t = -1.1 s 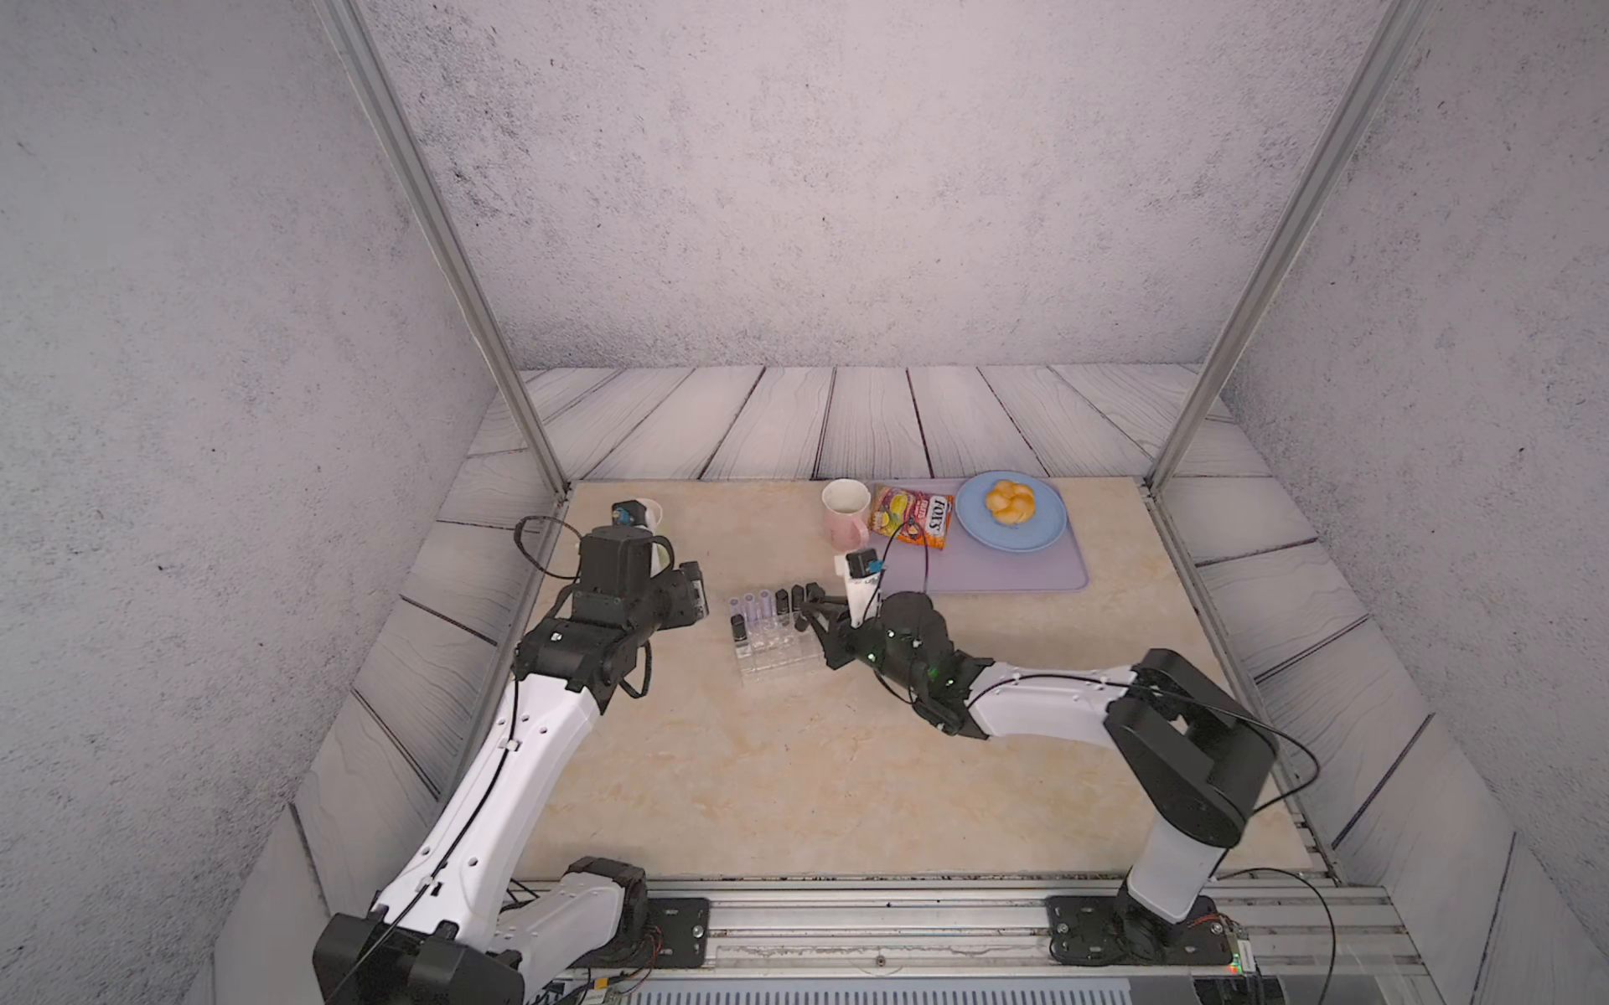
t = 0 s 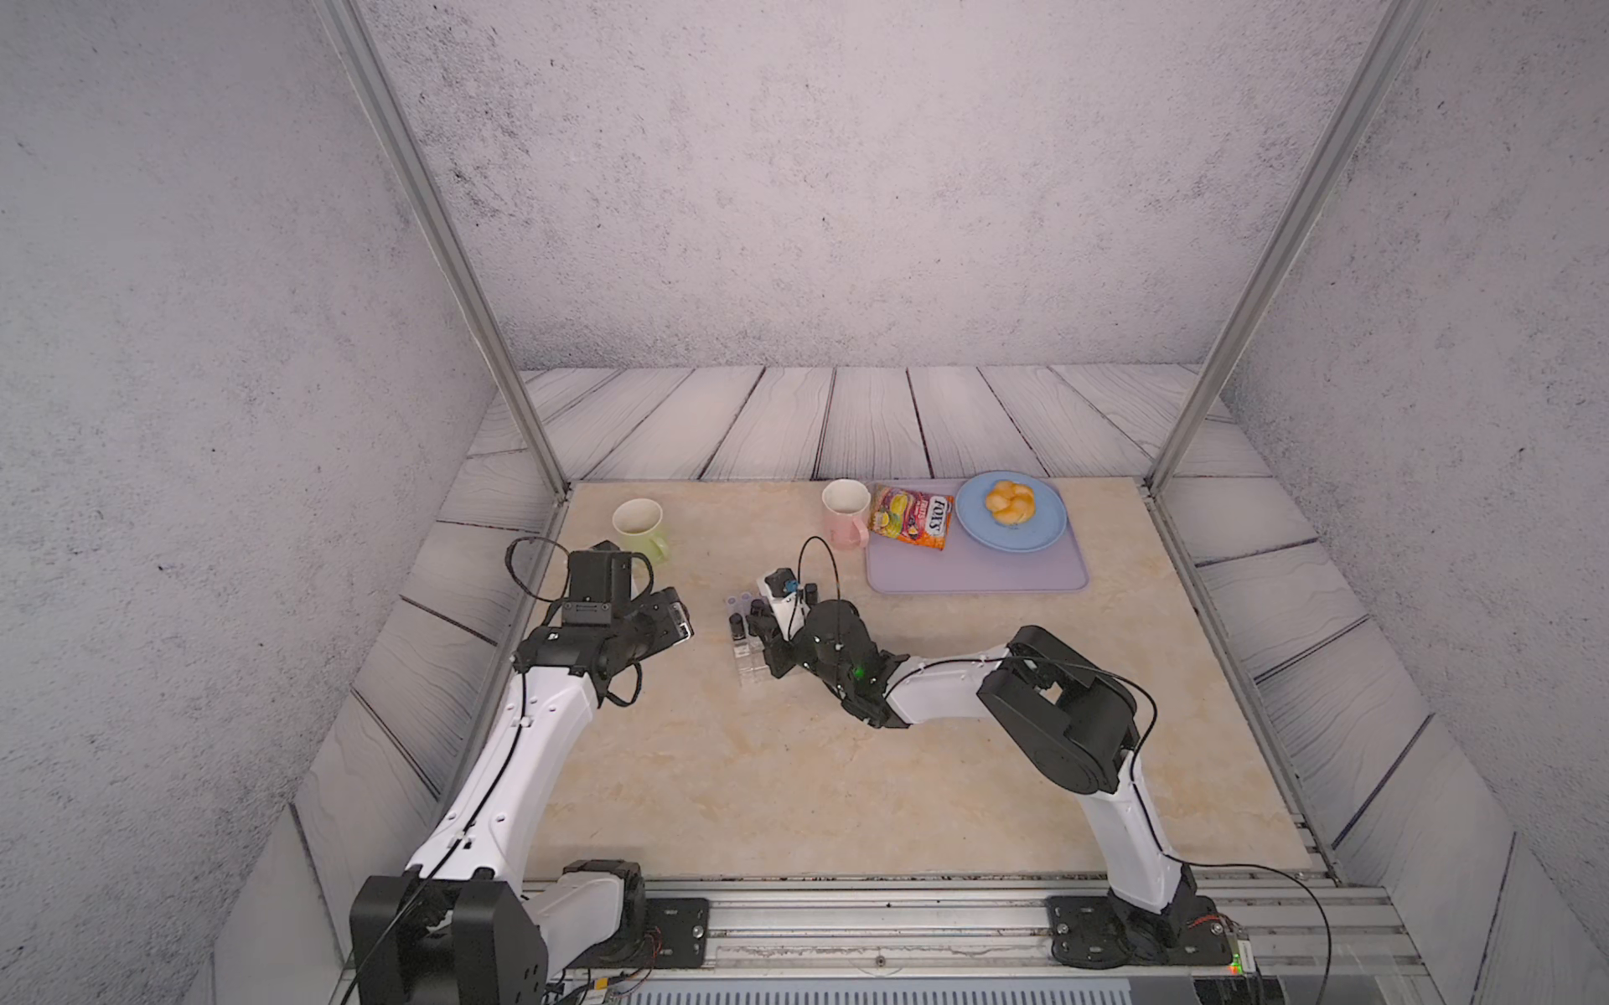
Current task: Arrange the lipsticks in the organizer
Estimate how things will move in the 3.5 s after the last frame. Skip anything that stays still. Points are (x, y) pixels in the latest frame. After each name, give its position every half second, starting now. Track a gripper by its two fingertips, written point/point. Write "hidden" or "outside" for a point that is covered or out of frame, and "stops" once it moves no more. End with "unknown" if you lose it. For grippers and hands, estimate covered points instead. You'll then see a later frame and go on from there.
robot's left gripper: (643, 632)/(686, 612) (644, 631)/(687, 610) (607, 598)/(657, 578) (554, 587)/(605, 565) (576, 600)/(625, 578) (575, 623)/(628, 603) (593, 629)/(655, 616) (603, 618)/(664, 608)
robot's right gripper: (747, 618)/(755, 612) (747, 632)/(771, 616) (823, 579)/(858, 566) (1081, 592)/(1145, 595) (1089, 596)/(1152, 602) (1065, 612)/(1121, 614) (1053, 626)/(1116, 630) (1070, 610)/(1134, 623)

